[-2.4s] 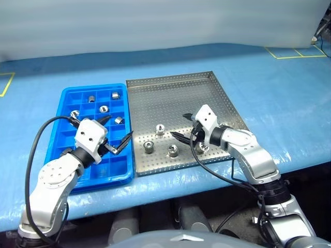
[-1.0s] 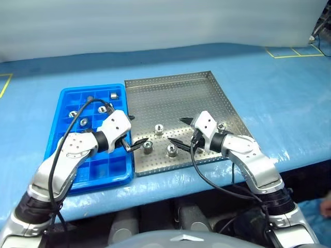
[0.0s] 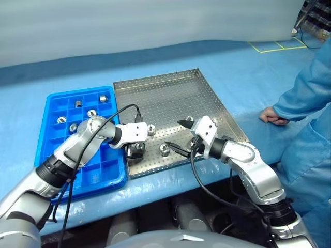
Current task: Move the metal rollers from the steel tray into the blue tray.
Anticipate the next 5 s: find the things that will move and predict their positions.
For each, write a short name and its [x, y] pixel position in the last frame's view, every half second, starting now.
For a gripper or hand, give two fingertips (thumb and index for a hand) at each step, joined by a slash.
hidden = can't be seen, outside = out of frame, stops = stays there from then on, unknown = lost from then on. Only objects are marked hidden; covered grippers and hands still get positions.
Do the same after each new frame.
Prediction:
metal roller: [140, 148] [137, 148] [136, 148] [114, 128] [79, 127] [73, 134] hidden [64, 144] [59, 147] [55, 150] [58, 146]
metal roller: [151, 130] [149, 130] [147, 130] [149, 130] [162, 129] [163, 129] [163, 129] [156, 129] [150, 125] [145, 121] [112, 134]
metal roller: [164, 150] [162, 150] [161, 150] [163, 150] [174, 151] [176, 150] [176, 150] [169, 150] [166, 150] stops
metal roller: [189, 121] [185, 120] [183, 120] [186, 121] [200, 124] [202, 124] [202, 124] [193, 121] [189, 121] [186, 120] hidden
metal roller: [211, 124] [207, 123] [204, 123] [207, 123] [221, 129] [223, 130] [223, 130] [215, 126] [211, 124] [207, 123] [210, 124]
left gripper: [142, 141]/[143, 155] [140, 142]/[142, 153] [139, 143]/[142, 152] [117, 119]/[125, 129] [76, 121]/[90, 123] [67, 126]/[83, 124] [111, 102]/[132, 113] [142, 117]/[154, 130] [141, 116]/[153, 127] [140, 115]/[151, 124] [107, 128]/[121, 138]
right gripper: [177, 122]/[165, 142] [168, 131]/[158, 153] [161, 138]/[153, 161] [158, 141]/[153, 166] [155, 133]/[149, 158] [158, 127]/[150, 150] [169, 124]/[159, 145] [178, 122]/[167, 143] [174, 123]/[162, 143] [169, 123]/[157, 144] [156, 125]/[148, 149]
human hand: [267, 122]/[269, 119] [263, 120]/[266, 117] [261, 119]/[264, 116] [265, 121]/[268, 119] [282, 133]/[285, 131] [284, 135]/[288, 133] [284, 134]/[287, 132] [273, 127]/[277, 125] [269, 124]/[272, 122] [264, 121]/[267, 119] [268, 123]/[272, 121]

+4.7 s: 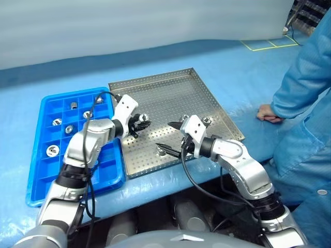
metal roller: [53, 151] [66, 142] [77, 135] [74, 137] [68, 141] [62, 144] stops
metal roller: [143, 119] [93, 147] [66, 167] [65, 171] [62, 175] [59, 178] stops
metal roller: [162, 150] [165, 149] hidden hidden hidden [168, 150] [166, 144] [161, 119] [158, 118] [158, 118] [154, 117]
metal roller: [184, 120] hidden [206, 125] [205, 125] hidden hidden hidden [191, 121] [192, 121] hidden hidden
metal roller: [205, 122] [217, 127] [228, 132] [227, 131] hidden hidden hidden [214, 124] stops
left gripper: [140, 115]/[151, 122] [87, 141]/[104, 149] [57, 159]/[78, 163] [75, 155]/[94, 159] [121, 145]/[137, 153] [157, 138]/[171, 149] [158, 138]/[170, 151] [155, 135]/[168, 148] [152, 121]/[166, 133] [154, 114]/[165, 120] [152, 114]/[160, 119]
right gripper: [168, 123]/[156, 144] [153, 126]/[145, 151] [149, 128]/[143, 153] [157, 127]/[150, 151] [173, 126]/[165, 148] [186, 124]/[176, 145] [185, 124]/[175, 145] [184, 123]/[173, 144] [181, 123]/[169, 143] [175, 123]/[163, 142] [173, 121]/[161, 140]
human hand: [262, 120]/[265, 118] [277, 130]/[281, 128] [290, 139]/[294, 137] [267, 139]/[270, 135] [213, 141]/[214, 134] [171, 143]/[167, 135] [174, 139]/[159, 140] [179, 121]/[169, 115] [241, 110]/[231, 108] [294, 121]/[283, 118] [292, 119]/[281, 116]

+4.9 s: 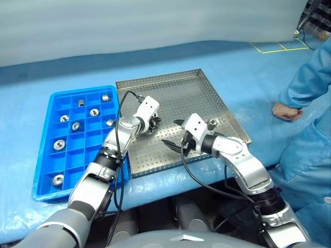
metal roller: [59, 145] [59, 145] hidden hidden hidden [69, 139] [67, 140] [67, 140] [66, 141] [72, 137] [81, 132]
metal roller: [57, 180] [57, 180] [63, 176] [68, 172] hidden hidden [64, 174] [64, 174] hidden [67, 172] [74, 164]
metal roller: [155, 118] [150, 114] [114, 121] [90, 132] hidden hidden [85, 152] [83, 148] hidden [179, 75] hidden
metal roller: hidden hidden hidden hidden hidden [201, 146] [200, 145] [200, 146] [198, 146] [204, 147] [210, 151]
metal roller: hidden hidden hidden [201, 124] [198, 125] [195, 126] [195, 126] [196, 126] [169, 119] [122, 131] [102, 139]
metal roller: [212, 124] [212, 124] [217, 126] [222, 129] [221, 128] [221, 128] [219, 126] [219, 126] [218, 127] [222, 129] [231, 134]
left gripper: [153, 115]/[161, 120] [148, 112]/[158, 117] [110, 116]/[123, 125] [89, 127]/[105, 135] [113, 126]/[127, 135] [136, 125]/[150, 136] [152, 130]/[164, 142] [149, 131]/[162, 143] [118, 124]/[134, 134] [76, 133]/[95, 137] [38, 141]/[63, 141]
right gripper: [173, 121]/[161, 140] [173, 120]/[161, 138] [166, 123]/[155, 141] [163, 123]/[153, 142] [175, 121]/[164, 134] [187, 118]/[175, 127] [194, 118]/[184, 126] [197, 118]/[187, 126] [173, 115]/[163, 122] [124, 124]/[112, 137] [104, 132]/[93, 148]
human hand: [292, 119]/[281, 116] [292, 119]/[281, 116] [299, 124]/[288, 121] [302, 127]/[291, 124] [283, 115]/[272, 112] [263, 103]/[252, 100] [132, 126]/[122, 128] [80, 148]/[74, 143] [137, 125]/[132, 116] [180, 78]/[173, 78] [198, 124]/[193, 127]

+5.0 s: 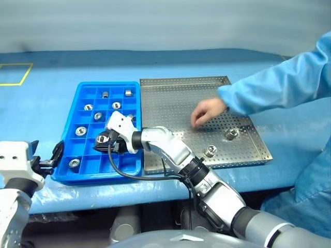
metal roller: [81, 132] [85, 129] [89, 127] [90, 126] hidden [62, 143] [53, 149] [53, 149] [54, 148] [55, 148] [48, 154]
metal roller: [74, 164] [78, 161] [80, 159] [81, 158] hidden [57, 178] [51, 185] [51, 185] [51, 185] [52, 184] [47, 191]
metal roller: hidden [184, 128] [186, 129] [186, 129] hidden [163, 127] [158, 126] [161, 113] [179, 123] [180, 119] [176, 118]
metal roller: [210, 151] [214, 154] [217, 156] [217, 156] [216, 156] [195, 146] [190, 145] [189, 145] [190, 145] [190, 145] [186, 144]
metal roller: [102, 139] [105, 139] [107, 138] [105, 140] hidden [76, 158] [68, 163] [68, 162] [69, 162] [70, 161] [64, 167]
metal roller: [231, 134] [235, 137] [239, 140] [240, 141] [239, 139] [215, 127] hidden hidden hidden hidden hidden
left gripper: [38, 141]/[63, 141] [30, 150]/[56, 148] [29, 158]/[55, 155] [44, 153]/[69, 151] [114, 110]/[132, 116] [154, 110]/[167, 119] [154, 121]/[162, 128] [154, 123]/[160, 127] [160, 122]/[165, 126] [162, 121]/[172, 129] [168, 116]/[176, 123]
right gripper: [104, 132]/[93, 148] [107, 132]/[97, 148] [108, 131]/[99, 146] [112, 126]/[105, 142] [151, 109]/[143, 126] [176, 116]/[164, 131] [180, 114]/[167, 127] [180, 114]/[165, 125] [182, 117]/[169, 131] [186, 116]/[173, 130] [186, 115]/[174, 129]
human hand: [198, 124]/[193, 127] [231, 136]/[221, 135] [286, 145]/[276, 141] [318, 156]/[306, 151] [318, 153]/[305, 148] [287, 128]/[277, 125] [172, 115]/[158, 120] [175, 108]/[164, 103] [183, 124]/[172, 122] [245, 119]/[238, 117] [268, 143]/[261, 133]

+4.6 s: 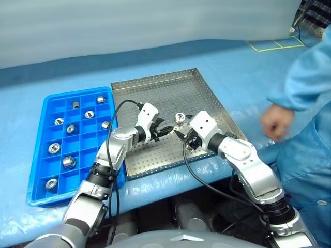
metal roller: [54, 148] [46, 155] [39, 161] [37, 163] [44, 157] [56, 149] [67, 140] [60, 146] [46, 156] hidden hidden
metal roller: [52, 184] [45, 192] [40, 200] [38, 201] hidden hidden hidden hidden [45, 193] hidden hidden
metal roller: [180, 118] [175, 117] [170, 117] [162, 115] [123, 104] hidden hidden hidden [83, 144] hidden hidden
metal roller: [190, 145] [185, 143] [180, 142] [179, 141] [184, 142] [193, 144] [201, 147] [195, 145] [184, 140] [162, 137] [137, 133]
metal roller: [69, 162] [63, 168] [57, 174] [55, 175] hidden hidden hidden hidden [62, 169] hidden hidden
metal roller: hidden hidden hidden hidden hidden hidden [221, 129] [212, 125] [199, 120] hidden hidden
left gripper: [164, 120]/[174, 127] [169, 116]/[177, 123] [172, 112]/[179, 119] [163, 110]/[171, 115] [118, 98]/[134, 104] [121, 102]/[138, 109] [124, 105]/[142, 113] [161, 116]/[173, 130] [179, 129]/[188, 143] [160, 129]/[170, 140] [137, 126]/[148, 135]
right gripper: [186, 116]/[174, 130] [186, 115]/[173, 129] [186, 115]/[173, 129] [183, 117]/[170, 132] [171, 126]/[162, 141] [176, 125]/[167, 140] [181, 125]/[171, 140] [200, 123]/[190, 138] [214, 125]/[201, 138] [204, 123]/[192, 138] [191, 122]/[180, 137]
human hand: [274, 138]/[265, 132] [267, 144]/[260, 133] [261, 149]/[257, 135] [265, 152]/[262, 140] [310, 188]/[304, 182] outside outside outside outside outside outside

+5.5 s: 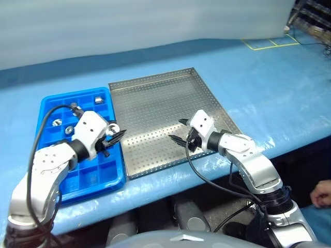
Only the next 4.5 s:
metal roller: hidden [72, 138] [70, 138] [68, 140] [65, 142] [62, 144] [60, 145] [66, 141] [72, 137] [75, 135]
metal roller: hidden hidden hidden [64, 174] [61, 176] [58, 178] hidden hidden hidden hidden
metal roller: hidden [106, 133] [105, 133] [102, 134] [100, 135] [98, 136] hidden hidden hidden [109, 132]
metal roller: [113, 130] [96, 159] [104, 167] [103, 172] hidden hidden [97, 174] [101, 172] [105, 170] [107, 168]
metal roller: hidden [222, 129] [221, 128] [219, 127] [216, 125] [211, 123] [185, 115] [162, 127] [140, 139] [125, 146]
left gripper: [114, 122]/[126, 130] [95, 148]/[110, 156] [108, 144]/[125, 154] [147, 127]/[160, 140] [153, 127]/[165, 141] [145, 127]/[158, 141] [108, 122]/[125, 133] [107, 124]/[124, 134] [106, 125]/[123, 135] [113, 122]/[132, 133]
right gripper: [178, 120]/[169, 135] [172, 121]/[163, 137] [184, 118]/[174, 131] [216, 114]/[205, 118] [219, 119]/[206, 124] [215, 118]/[205, 126] [188, 110]/[179, 118] [176, 110]/[167, 119] [163, 110]/[154, 120] [170, 114]/[161, 125]

